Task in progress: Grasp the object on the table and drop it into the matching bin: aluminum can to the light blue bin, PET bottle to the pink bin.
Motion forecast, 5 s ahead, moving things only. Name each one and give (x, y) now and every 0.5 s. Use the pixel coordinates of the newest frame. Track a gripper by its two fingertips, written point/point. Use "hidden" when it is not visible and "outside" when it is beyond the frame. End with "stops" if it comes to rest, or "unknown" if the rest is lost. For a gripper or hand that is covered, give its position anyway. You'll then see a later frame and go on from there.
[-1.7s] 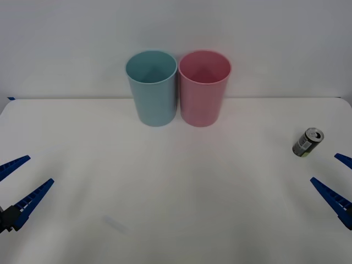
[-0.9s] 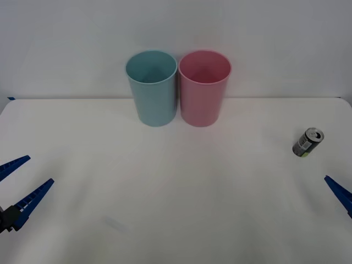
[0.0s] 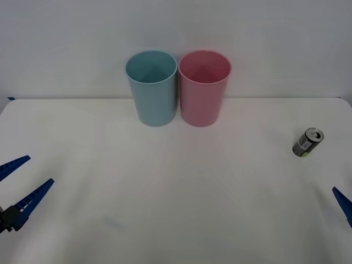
black aluminum can: (308, 142) (308, 142) (308, 142) (308, 142) (308, 142) (308, 142) (308, 142) (308, 142) (307, 142) (308, 139) (311, 130)
robot's right gripper: (337, 190)/outside (328, 181)/outside (318, 170)/(348, 167) (308, 161)/(338, 158) (301, 151)/(331, 149) (296, 144)/(326, 142) (288, 138)/(318, 136) (288, 139)/(318, 137) (298, 138)/(307, 138) (302, 137)/(304, 137) (306, 126)/(308, 125)

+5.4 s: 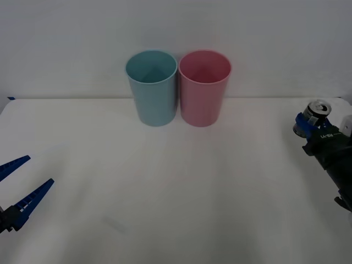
black aluminum can: (312, 119) (311, 101) (296, 95) (279, 81) (251, 56) (212, 34) (174, 25) (156, 23) (154, 23) (153, 23) hidden
robot's right gripper: (304, 113)/(307, 112) (302, 95)/(304, 94) (283, 90)/(285, 89) (266, 75)/(268, 74) (236, 52)/(237, 51) (200, 29)/(202, 28) (162, 21)/(164, 20) (147, 21)/(149, 20) (147, 20)/(149, 20) (139, 22)/(157, 18) (131, 23)/(164, 17)

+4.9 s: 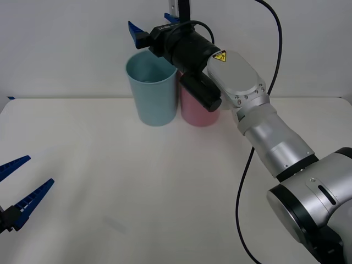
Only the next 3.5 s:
robot's right gripper: (131, 23)/(164, 17) (133, 25)/(164, 18) (155, 30)/(181, 20) (196, 48)/(215, 34) (247, 81)/(261, 60) (283, 116)/(299, 92) (313, 146)/(331, 123) (334, 175)/outside

